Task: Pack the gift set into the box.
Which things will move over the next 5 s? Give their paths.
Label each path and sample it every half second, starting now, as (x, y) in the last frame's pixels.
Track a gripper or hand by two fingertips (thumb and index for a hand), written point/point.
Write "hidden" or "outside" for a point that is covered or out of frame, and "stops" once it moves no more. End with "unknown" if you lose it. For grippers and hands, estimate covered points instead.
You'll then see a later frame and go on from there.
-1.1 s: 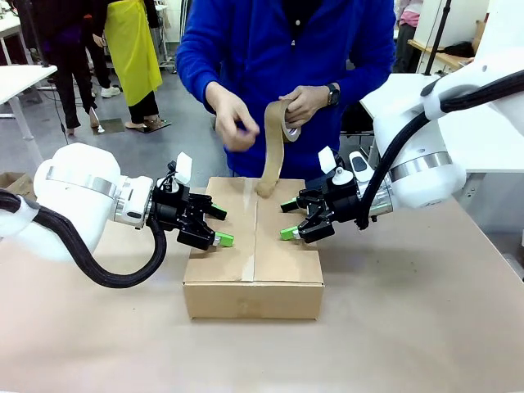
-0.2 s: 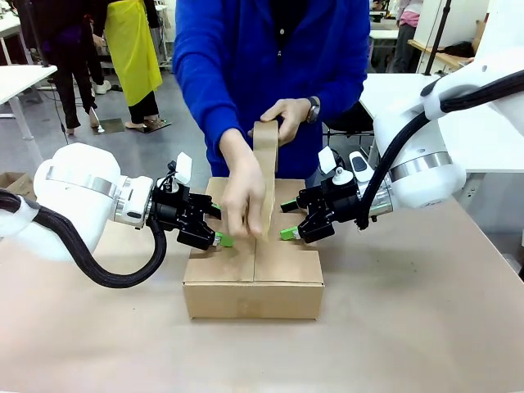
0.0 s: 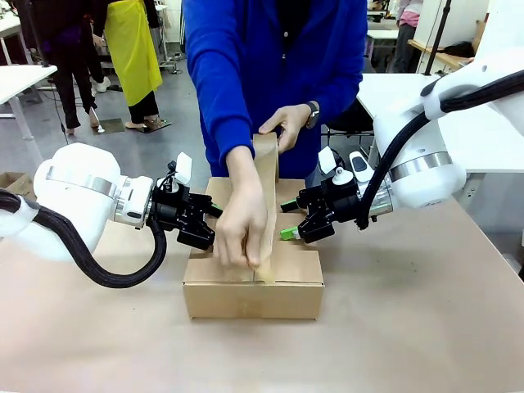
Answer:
brown packing tape roll: (266, 153) (264, 166) (264, 169) (263, 171) (261, 171) (260, 170) (261, 168) (261, 166) (275, 166) (291, 167) hidden
hand on the left: (257, 264)/(247, 269) (248, 300)/(240, 304) (279, 292)/(256, 306) (298, 284)/(266, 311) (295, 252)/(268, 293) (290, 206)/(269, 254) (290, 196)/(268, 241) (291, 185)/(268, 228) (277, 183)/(259, 215) (260, 182)/(249, 201) (268, 175)/(262, 185)
hand on the right: (260, 131)/(276, 150) (259, 150)/(275, 166) (259, 152)/(275, 169) (258, 154)/(274, 172) (257, 157)/(273, 174) (258, 161)/(272, 176) (261, 160)/(272, 174) (263, 160)/(271, 172) (272, 160)/(283, 171) (282, 161)/(298, 170) (299, 175)/(310, 185)

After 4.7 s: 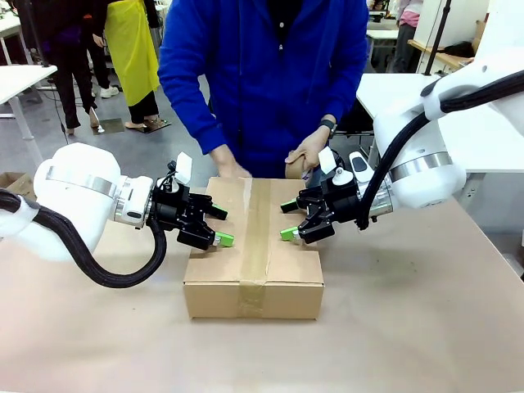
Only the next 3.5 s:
hand on the left: (253, 182)/(245, 195) (278, 171)/(273, 178) (232, 185)/(225, 198) (228, 184)/(222, 197) (228, 180)/(223, 194) stops
hand on the right: (287, 161)/(304, 170) (307, 184)/(314, 194) (312, 186)/(319, 196) (317, 189)/(325, 199) (314, 191)/(320, 201) (321, 189)/(328, 201) stops
robot's left gripper: (233, 242)/(232, 217) (233, 242)/(232, 217) (233, 242)/(232, 217) (187, 207)/(188, 180) (46, 199)/(51, 168) (48, 195)/(53, 162) stops
robot's right gripper: (282, 212)/(281, 235) (282, 212)/(281, 235) (282, 212)/(281, 235) (322, 184)/(319, 208) (467, 161)/(456, 178) (436, 159)/(428, 180) stops

